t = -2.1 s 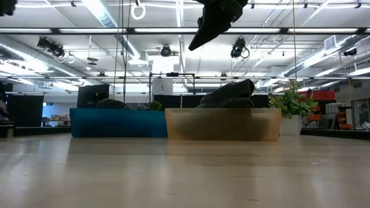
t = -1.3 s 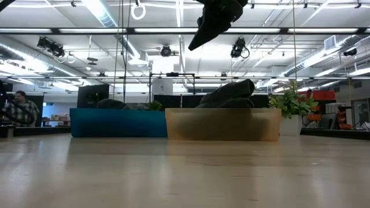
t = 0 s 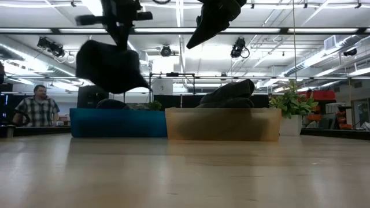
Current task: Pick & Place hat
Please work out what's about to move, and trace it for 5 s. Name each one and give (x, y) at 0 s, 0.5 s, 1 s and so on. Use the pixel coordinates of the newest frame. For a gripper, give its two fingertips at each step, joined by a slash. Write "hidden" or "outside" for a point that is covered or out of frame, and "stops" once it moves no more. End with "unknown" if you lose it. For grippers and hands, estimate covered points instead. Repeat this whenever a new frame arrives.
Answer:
dark baseball cap: (110, 68) (115, 88) (136, 91) (118, 96) (123, 100) stops
robot's left gripper: (124, 52)/(124, 52) (128, 80)/(128, 80) (148, 72)/(148, 72) (122, 81)/(122, 81) (139, 86)/(137, 86) (141, 84)/(136, 86) (126, 34)/(125, 33) (108, 14)/(108, 10) (94, 21)/(95, 18) (99, 43)/(100, 40) (103, 59)/(103, 56)
robot's right gripper: (190, 45)/(189, 46) (191, 45)/(189, 47) (191, 45)/(189, 47) (191, 45)/(190, 47) (191, 45)/(189, 47) (192, 46)/(190, 48) (238, 29)/(234, 32) (260, 22)/(257, 25) (281, 29)/(278, 34) (288, 31)/(284, 36) (287, 47)/(283, 51)

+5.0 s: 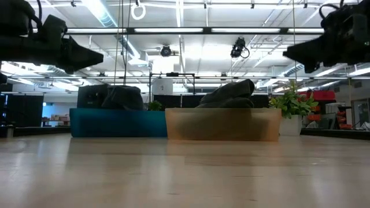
robot's right gripper: (287, 47)/(283, 51) (286, 58)/(282, 62) stops

